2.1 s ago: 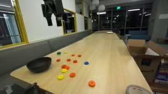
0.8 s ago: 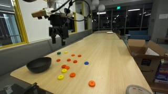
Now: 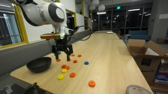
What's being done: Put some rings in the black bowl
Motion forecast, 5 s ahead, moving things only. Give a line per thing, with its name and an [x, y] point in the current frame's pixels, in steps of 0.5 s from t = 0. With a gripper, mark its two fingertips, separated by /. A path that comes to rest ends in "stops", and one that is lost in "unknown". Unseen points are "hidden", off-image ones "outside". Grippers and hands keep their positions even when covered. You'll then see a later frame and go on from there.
gripper: [68, 60]/[58, 60] [70, 64]/[61, 62] [71, 68]/[63, 65] [70, 71]/[63, 68] [68, 72]/[61, 69] [68, 74]/[60, 71] [69, 74]/[62, 71] [69, 72]/[61, 69] [69, 71]/[61, 68] [68, 71]/[61, 68] [68, 72]/[62, 69]

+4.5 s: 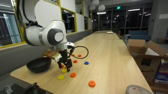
yellow ring: [64, 71] [63, 69] [61, 67] [59, 65] [51, 59] [43, 52] [40, 55] hidden hidden hidden hidden
gripper: [68, 71]/[60, 68] [68, 72]/[62, 69] [67, 72]/[63, 70] [62, 66]/[59, 65] [53, 53]/[49, 52] [47, 52]/[42, 51] [43, 57]/[38, 55] [46, 58]/[37, 54] [52, 55]/[44, 51] [53, 59]/[47, 56] [58, 65]/[55, 60]

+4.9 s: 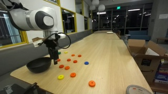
orange ring: [67, 68] [67, 68] [67, 68] [67, 68] [67, 68] [67, 68] [67, 68] [65, 66] [59, 61] [53, 56] [46, 57]
gripper: [56, 64]/[52, 60] [63, 67]/[61, 62] [67, 67]/[65, 62] [69, 69]/[67, 64] [67, 70]/[66, 64] [66, 70]/[66, 65] [67, 71]/[67, 66] [68, 70]/[67, 67] [66, 65]/[66, 63] [55, 58]/[54, 56] [46, 56]/[43, 54]

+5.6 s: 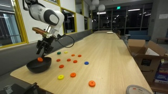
gripper: [43, 57]/[38, 55] [47, 57]/[40, 52] [52, 58]/[48, 54] [52, 66]/[51, 62] [55, 67]/[54, 63] [57, 66]/[56, 62] [60, 66]/[59, 62] [63, 68]/[61, 63] [63, 69]/[60, 64] [63, 68]/[60, 63] [63, 69]/[61, 65]

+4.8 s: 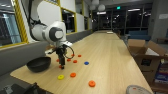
red-orange ring: [61, 66] [61, 67] [60, 63] [51, 57] [44, 55] [41, 58] [38, 64] [39, 65] [41, 65] stops
gripper: [63, 69]/[61, 64] [63, 68]/[61, 66] [61, 66]/[60, 64] [54, 58]/[53, 57] [45, 55]/[43, 54] [44, 57]/[42, 55] [47, 57]/[42, 53] [57, 54]/[53, 51] [65, 55]/[61, 53] [65, 58]/[62, 56] [68, 58]/[65, 56]

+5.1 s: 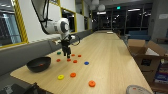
red-orange ring: [69, 60] [69, 60] [69, 60] [69, 60] [69, 60] [68, 59] [66, 57] [55, 55] [48, 53] [44, 52] [43, 52]
gripper: [69, 58]/[65, 56] [69, 59]/[66, 57] [71, 60]/[67, 58] [71, 61]/[68, 58] [71, 61]/[68, 59] [71, 60]/[69, 59] [69, 58]/[67, 56] [58, 55]/[56, 55] [51, 55]/[48, 54] [47, 54]/[43, 52] [46, 54]/[42, 52]

